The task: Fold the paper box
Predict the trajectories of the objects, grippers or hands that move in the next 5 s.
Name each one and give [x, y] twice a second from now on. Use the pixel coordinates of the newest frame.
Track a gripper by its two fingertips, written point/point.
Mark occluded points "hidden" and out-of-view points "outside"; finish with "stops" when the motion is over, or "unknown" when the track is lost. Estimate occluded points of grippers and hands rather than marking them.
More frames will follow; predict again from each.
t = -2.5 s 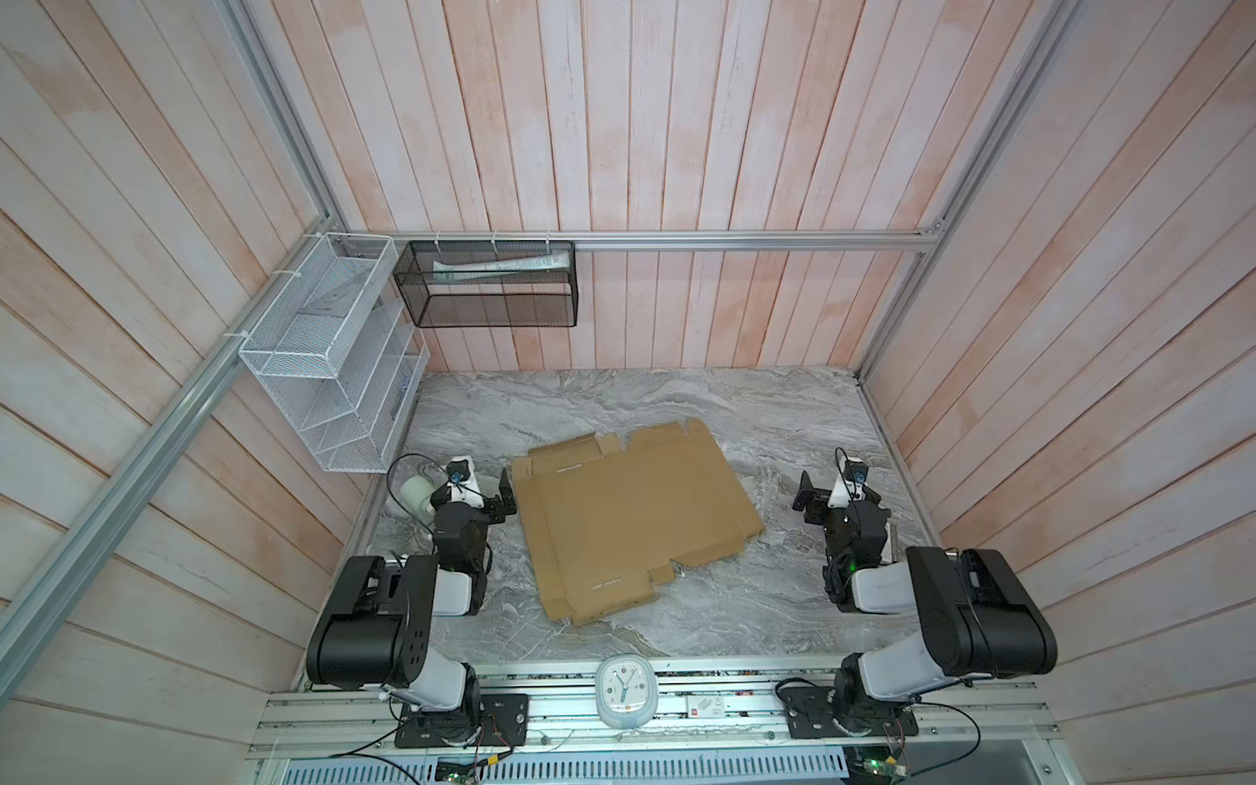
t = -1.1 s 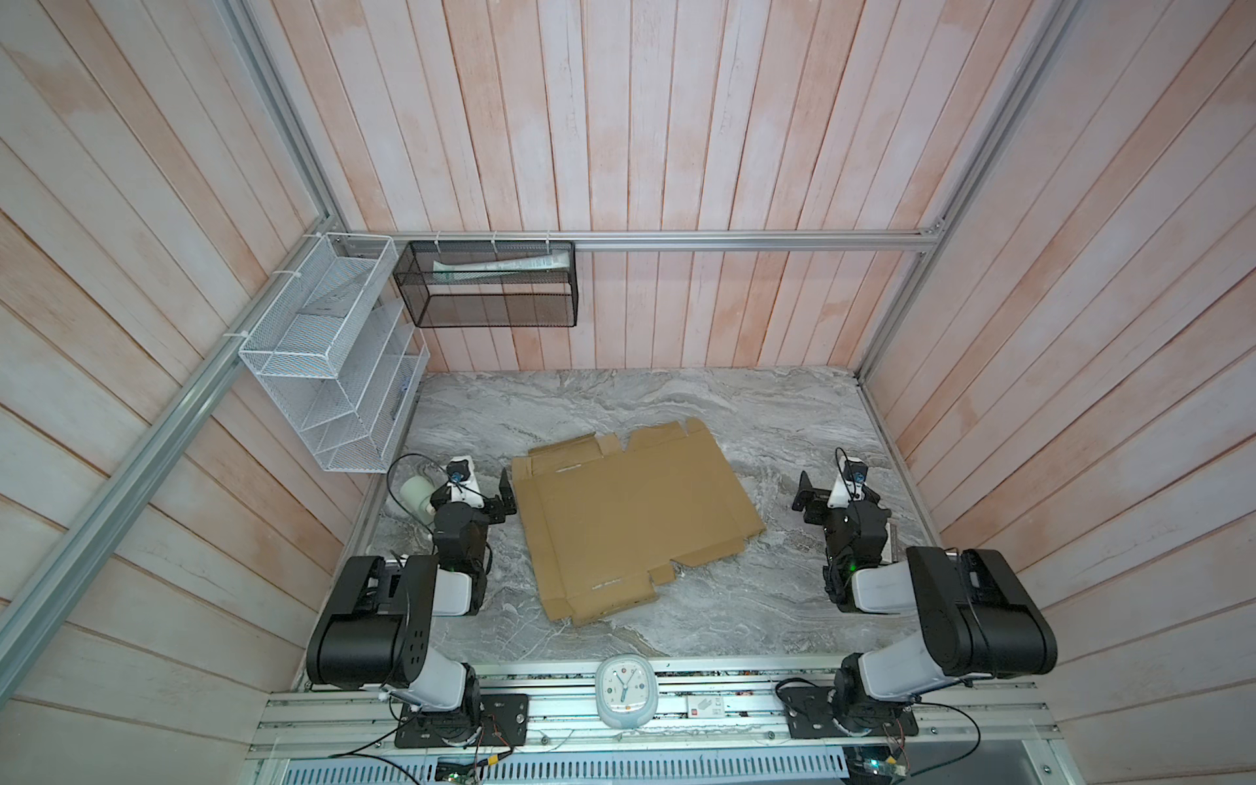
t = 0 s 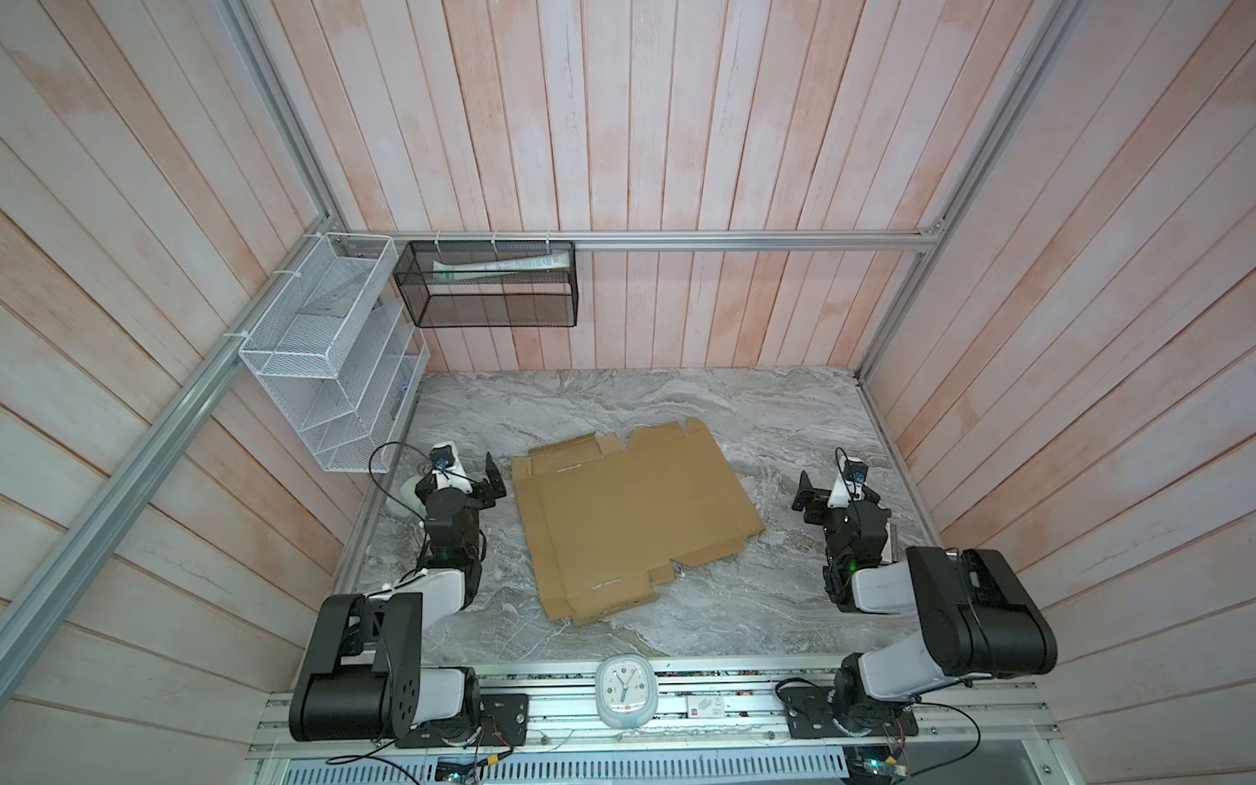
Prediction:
left gripper: [489, 451]/[430, 459] [463, 442]/[414, 444] [491, 442]/[468, 445] [541, 451]/[532, 458] [559, 477]/[555, 486] [563, 496]/[559, 506] [569, 511]/[565, 521] [587, 517]/[583, 527] [599, 509]/[595, 518] [583, 463]/[580, 473] [566, 464]/[564, 473]
right gripper: [805, 471]/[860, 473] [820, 444]/[861, 449] [799, 458]/[817, 461] [751, 475]/[754, 485] [710, 502]/[710, 513] [699, 506]/[699, 516] [696, 494]/[695, 504] [694, 471]/[694, 481] [688, 462]/[686, 472] [666, 494]/[667, 504] [664, 542]/[666, 552]

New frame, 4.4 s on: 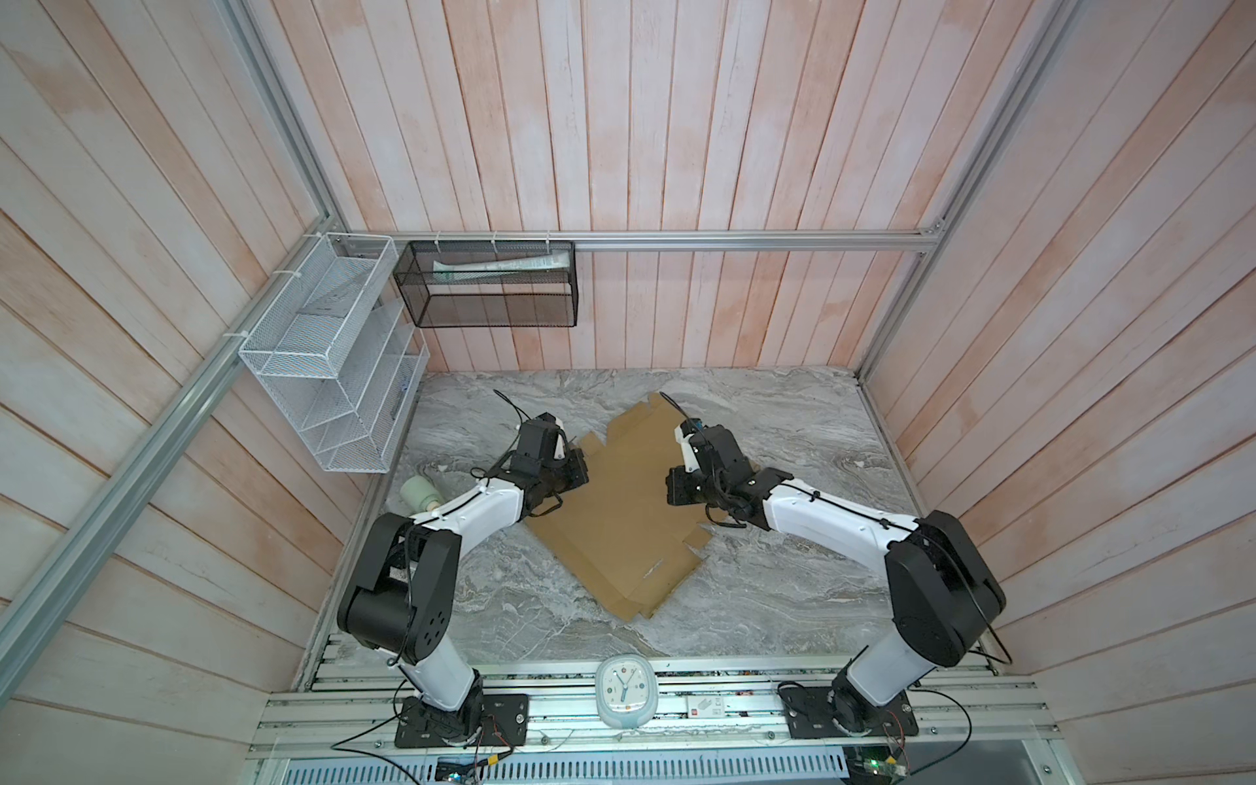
brown cardboard box blank: [632, 502] [632, 502] [632, 502] [634, 495] [640, 483] [644, 481] [644, 481] [644, 481] [642, 479] [642, 471] [639, 465]
left gripper: [587, 463]/[583, 473] [569, 463]/[567, 473] [555, 465]/[553, 475] [547, 477]/[546, 487] [567, 498]/[563, 508] [595, 520]/[591, 530] [591, 434]/[589, 444] [599, 434]/[597, 444] [597, 440]/[595, 449] [589, 445]/[587, 455] [577, 472]/[575, 482]
right gripper: [667, 483]/[667, 493] [663, 540]/[665, 549] [669, 551]/[671, 561] [679, 536]/[681, 546] [687, 510]/[689, 520] [706, 495]/[709, 504] [691, 497]/[693, 506] [650, 534]/[652, 544] [638, 540]/[640, 549] [650, 530]/[650, 540] [675, 513]/[675, 523]

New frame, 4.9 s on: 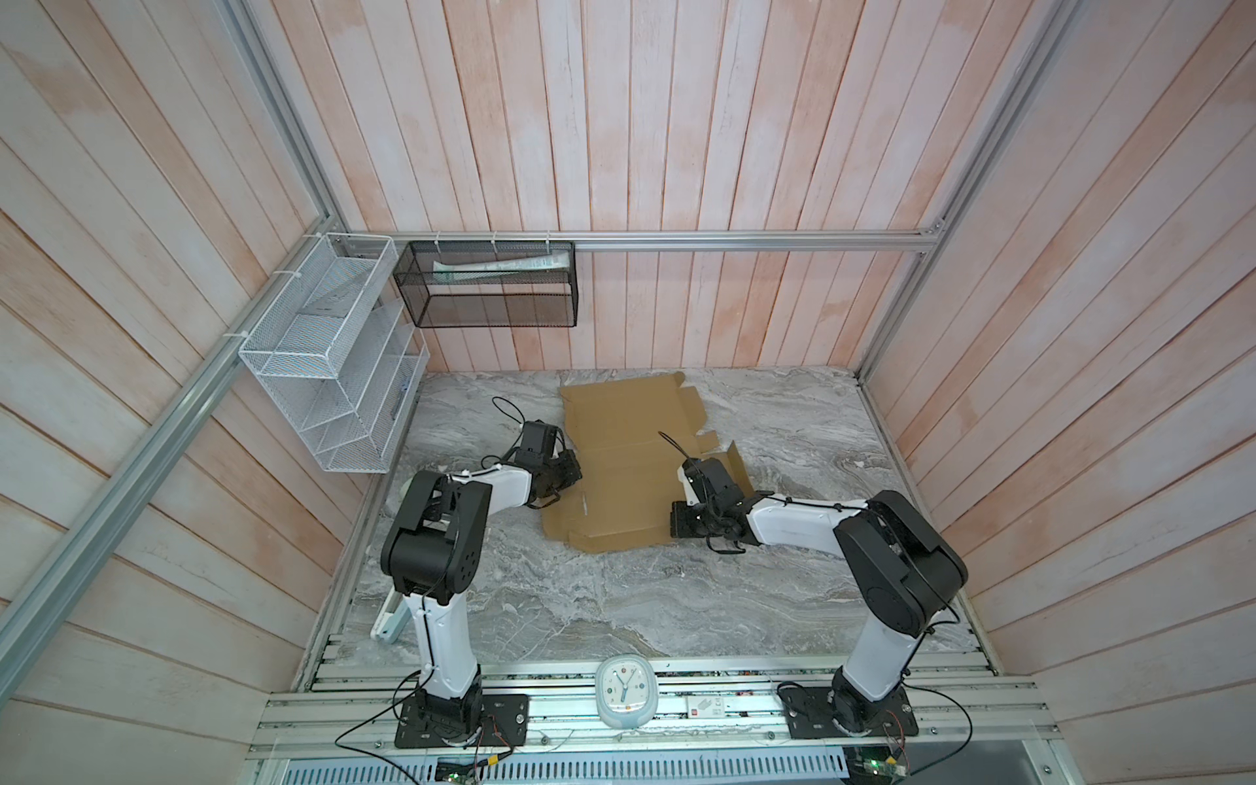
brown cardboard box blank: [640, 465] [638, 463] [642, 463] [646, 463] [646, 465] [630, 465] [612, 467] stops
left gripper: [579, 465]/[577, 475] [569, 498]/[567, 508] [575, 460]/[573, 470] [581, 422]/[579, 432] [581, 449]/[579, 459] [577, 476]/[573, 485] [579, 502]/[575, 512] [595, 504]/[591, 514] [557, 459]/[553, 469] [564, 478]/[560, 488] [571, 497]/[567, 506]
right gripper: [671, 516]/[671, 526] [689, 500]/[691, 510] [677, 510]/[679, 520] [665, 520]/[667, 530] [661, 540]/[661, 549] [676, 523]/[676, 533] [689, 504]/[689, 514] [706, 483]/[709, 493] [679, 487]/[679, 497] stops

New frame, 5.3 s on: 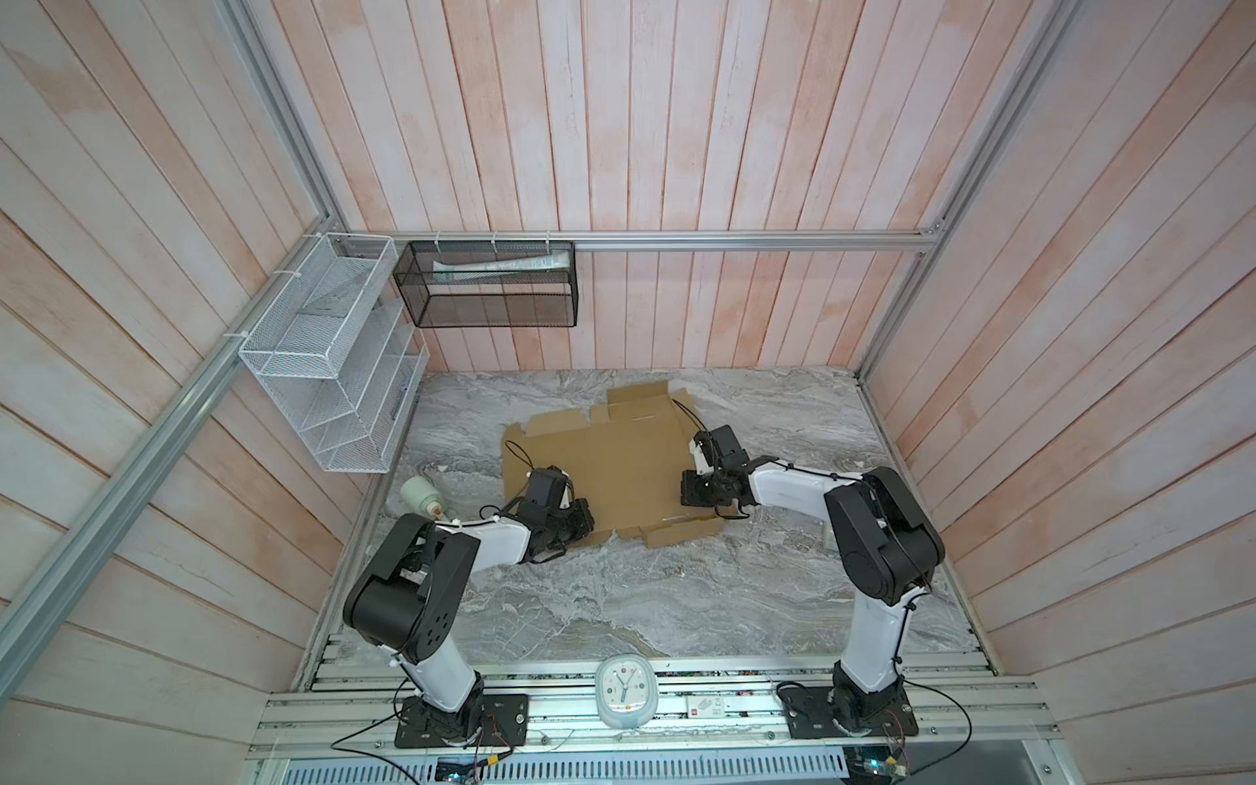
brown cardboard box blank: [616, 471] [610, 480] [608, 483] [608, 483] [610, 484] [614, 492] [620, 500] stops
left gripper: [593, 516]/[589, 526] [621, 515]/[617, 524] [597, 504]/[593, 514] [566, 507]/[562, 517] [572, 521]/[568, 531] [603, 540]/[599, 549] [625, 503]/[620, 514] [593, 432]/[588, 444] [568, 407]/[564, 419] stops
right gripper: [681, 485]/[683, 495] [674, 469]/[676, 478] [665, 481]/[667, 491] [671, 508]/[673, 518] [688, 520]/[690, 529] [699, 498]/[699, 508] [710, 475]/[711, 485] [724, 477]/[726, 487] [729, 484]/[731, 494] stops

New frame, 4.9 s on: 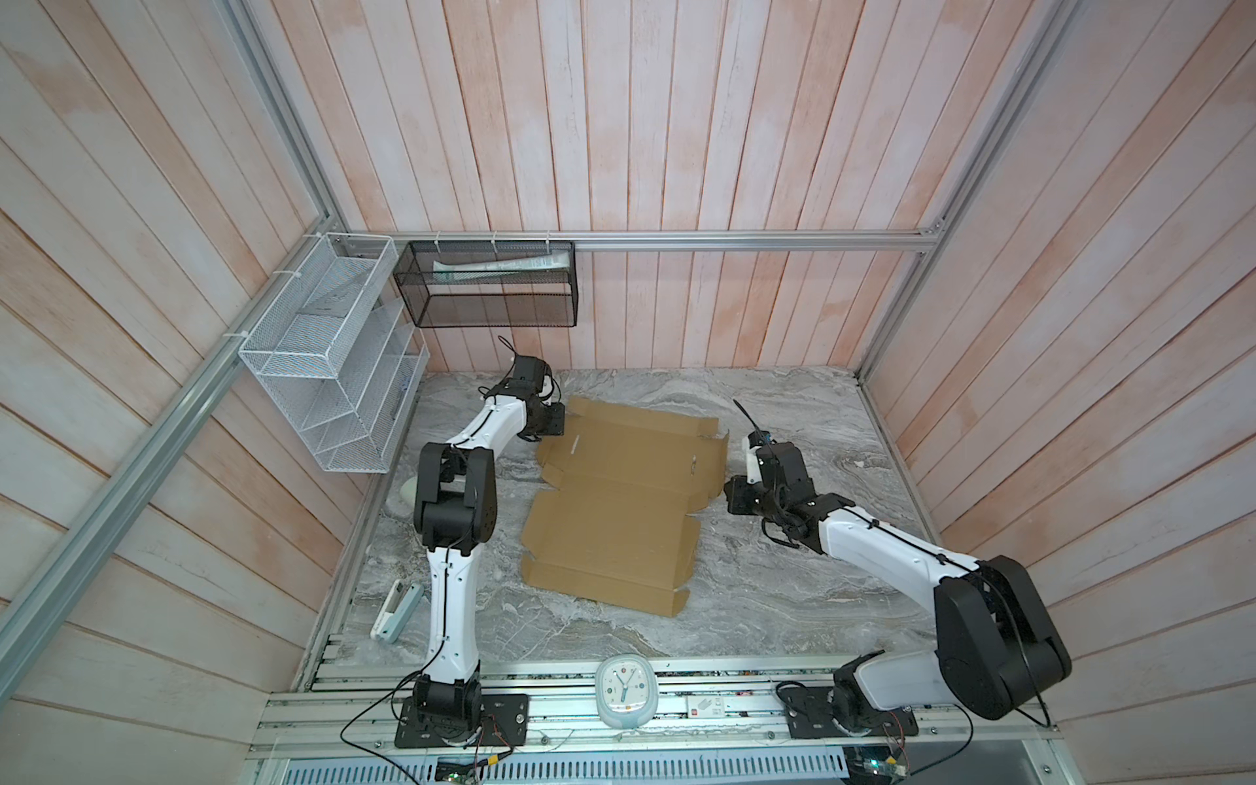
brown cardboard box blank: [622, 502] [621, 501] [622, 499] [629, 494] [644, 493] [649, 494] stops
left gripper: [563, 414]/[561, 426] [562, 416]/[560, 427] [560, 420]/[558, 430] [551, 428]/[549, 438] [557, 447]/[557, 458] stops
right gripper: [724, 487]/[728, 498] [721, 488]/[726, 500] [716, 486]/[722, 498] [703, 474]/[711, 487] [682, 452]/[690, 463] [670, 427]/[678, 437] [661, 400]/[669, 412] [657, 382]/[664, 395] [660, 375]/[667, 390] [664, 376]/[672, 391] [672, 384]/[678, 396]

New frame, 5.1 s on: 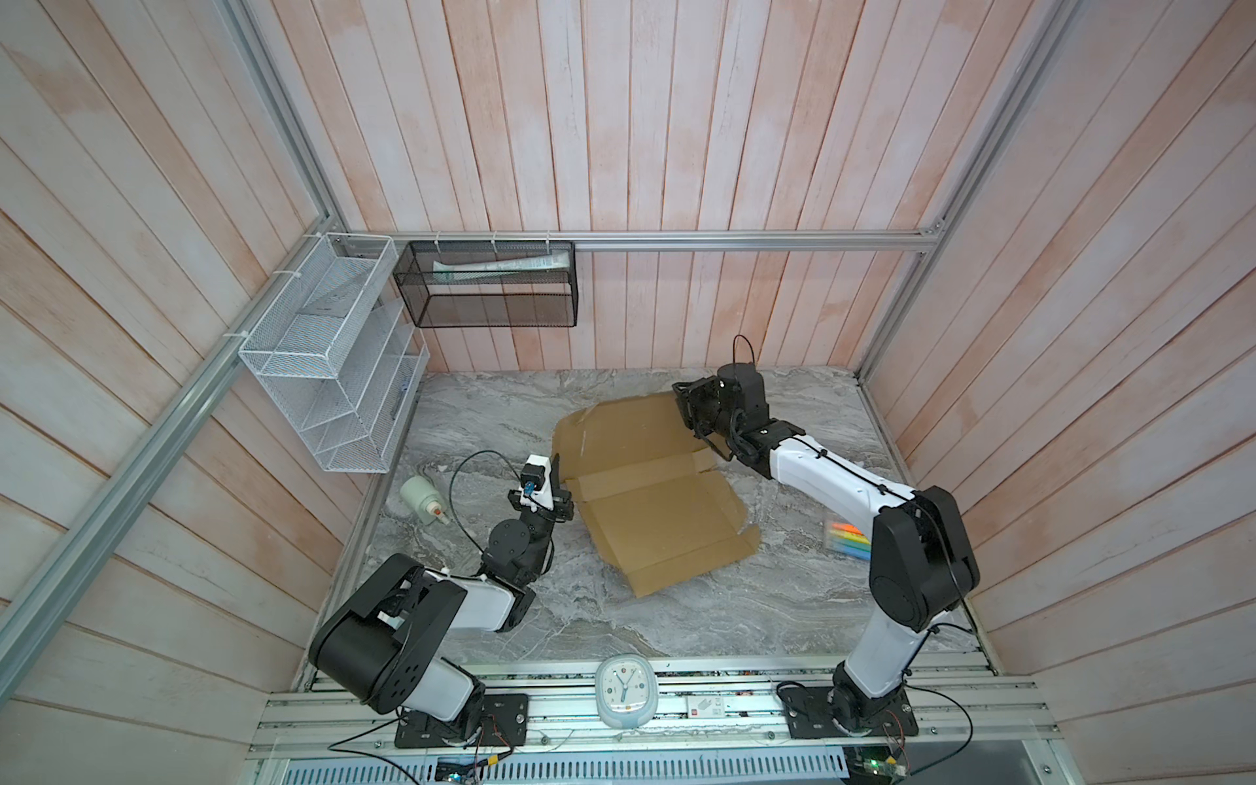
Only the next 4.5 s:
brown cardboard box blank: [653, 489] [655, 489] [655, 486] [653, 482] [654, 480] [656, 476] [658, 472] [660, 469] stops

